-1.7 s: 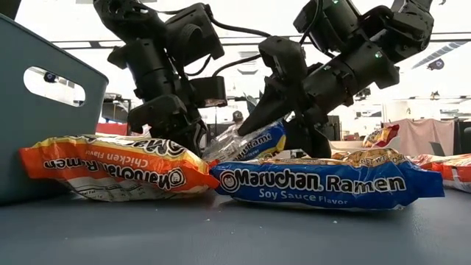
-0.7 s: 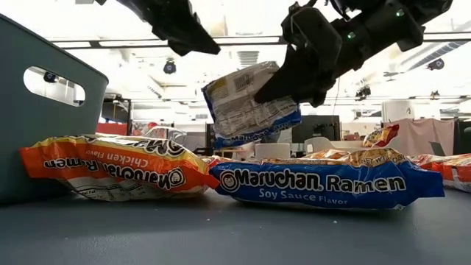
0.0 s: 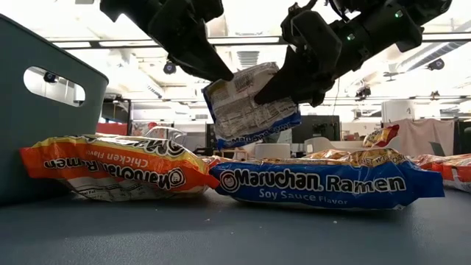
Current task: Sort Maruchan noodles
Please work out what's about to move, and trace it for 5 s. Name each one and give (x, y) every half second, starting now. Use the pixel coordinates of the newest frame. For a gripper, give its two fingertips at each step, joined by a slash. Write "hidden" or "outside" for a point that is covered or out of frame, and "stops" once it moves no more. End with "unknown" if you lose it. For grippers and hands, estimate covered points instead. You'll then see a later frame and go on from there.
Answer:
blue soy sauce ramen packet: (252, 106) (252, 105) (248, 98) hidden (80, 7) hidden hidden hidden hidden hidden hidden
robot's left gripper: (232, 83)/(230, 76) (240, 93)/(240, 88) (239, 94)/(239, 91) (199, 13)/(194, 2) outside outside outside outside outside outside outside
robot's right gripper: (258, 100)/(260, 104) (257, 98)/(259, 102) (256, 95)/(259, 101) (265, 17)/(268, 35) (267, 15)/(271, 31) (263, 29)/(269, 43) (262, 41)/(268, 53) (266, 49)/(271, 59) (268, 54)/(273, 63) stops

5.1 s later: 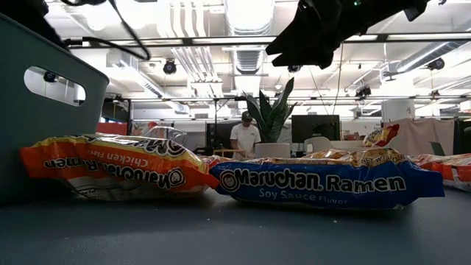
orange chicken ramen packet: (120, 168) (120, 168) (120, 168) (120, 168) (120, 168) (120, 168) (120, 168) (122, 167) (138, 166) (149, 166) (151, 166)
robot's left gripper: outside outside (152, 31)/(148, 29) (157, 48)/(155, 48) (163, 53)/(162, 53) (164, 53)/(163, 53) (164, 53)/(163, 53) (164, 53)/(163, 53) (166, 50)/(166, 50) (164, 48)/(163, 47) (166, 64)/(163, 63)
robot's right gripper: (267, 53)/(273, 63) (268, 54)/(273, 64) (261, 57)/(268, 68) (250, 61)/(256, 71) (253, 109)/(259, 118) (217, 137)/(226, 146) (176, 154)/(185, 166) (182, 166)/(190, 175) (190, 164)/(190, 164) (244, 128)/(244, 128) (161, 123)/(161, 123)

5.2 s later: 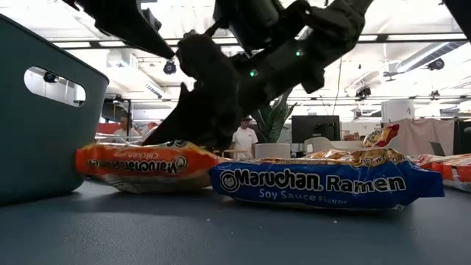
orange chicken ramen packet: (151, 166) (199, 161) stops
grey-blue plastic bin: (46, 114) (46, 114) (56, 102) (54, 105) (54, 105) (53, 105) (51, 104) (48, 109) (48, 110) (46, 111) (44, 112)
robot's left gripper: (171, 54)/(168, 52) (171, 70)/(169, 68) (189, 126)/(189, 126) (178, 122)/(178, 122) (144, 82)/(144, 82) outside outside outside (120, 34)/(120, 34) (202, 96)/(202, 96) (195, 138)/(195, 138)
robot's right gripper: (154, 154)/(154, 154) (222, 120)/(222, 120) (275, 145)/(275, 145) (273, 150)/(273, 150) (272, 150)/(272, 150) (270, 149)/(270, 149) (269, 149)/(269, 149) (268, 149)/(268, 149) (272, 143)/(272, 143) (297, 135)/(297, 135) (291, 138)/(293, 141)

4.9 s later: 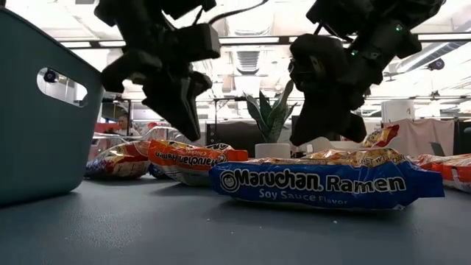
orange chicken ramen packet: (197, 162) (197, 163) (204, 164) (204, 164) (205, 163) (208, 148) (211, 124) (218, 103) (226, 83) (234, 63) (235, 64)
robot's left gripper: (195, 136)/(195, 136) (185, 148)/(185, 148) (181, 161)/(181, 162) (181, 161)/(181, 161) (186, 160)/(186, 160) (188, 148)/(188, 148) (208, 54)/(208, 54) (196, 44)/(190, 29) (209, 53)/(204, 34) (218, 55)/(216, 46) (218, 53)/(216, 47)
robot's right gripper: (293, 141)/(294, 142) (283, 129)/(296, 146) (255, 133)/(273, 163) (223, 136)/(238, 166) (218, 142)/(229, 163) (222, 146)/(225, 154) (224, 106)/(225, 111) (256, 69)/(257, 69) (250, 49)/(251, 49) stops

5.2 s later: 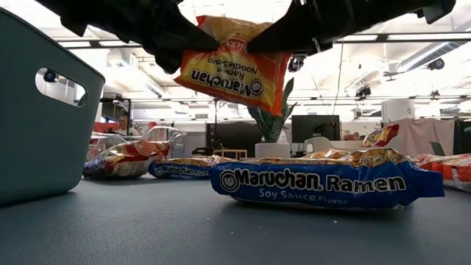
orange chicken ramen packet: (235, 65) (230, 49) (206, 52) (156, 60) (127, 103) (129, 117) (142, 137) (150, 142) (157, 144) (162, 146) (162, 148)
robot's left gripper: (217, 52)/(216, 46) (211, 39)/(210, 33) (194, 42)/(196, 38) (149, 47)/(153, 48) (125, 92)/(129, 93) (124, 103)/(127, 104) (142, 126)/(146, 126) (146, 133)/(151, 133) (160, 131)/(166, 130) (164, 124)/(170, 122) (179, 80)/(184, 75)
robot's right gripper: (250, 47)/(252, 49) (254, 4)/(258, 15) outside/(265, 1) (256, 4)/(263, 14) (260, 31)/(268, 36) (263, 31)/(270, 36) (263, 32)/(270, 37) (264, 32)/(270, 37) (264, 35)/(271, 39) stops

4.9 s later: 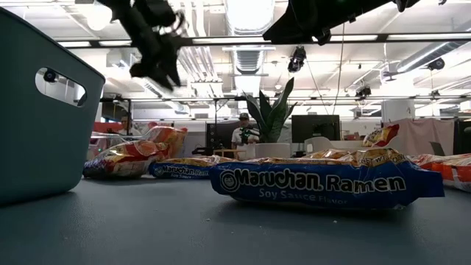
blue soy sauce ramen packet: (191, 169) (191, 169) (191, 169) (191, 169) (191, 169) (191, 169) (192, 168) (210, 167) (281, 165) stops
robot's left gripper: (173, 91)/(179, 87) (193, 36)/(194, 27) (177, 64)/(175, 57) (170, 83)/(167, 80) (164, 83)/(159, 80) (164, 83)/(160, 80) (165, 82)/(161, 80) (183, 61)/(180, 57) (194, 64)/(192, 58) (226, 100)/(225, 95) (252, 132)/(253, 131)
robot's right gripper: (264, 38)/(271, 42) (265, 41)/(273, 46) (267, 55)/(275, 67) (239, 46)/(250, 59) (218, 102)/(233, 110) (217, 149)/(232, 154) (208, 159)/(220, 163) (227, 150)/(227, 150) (290, 142)/(290, 142) (306, 115)/(307, 115) (322, 126)/(323, 127)

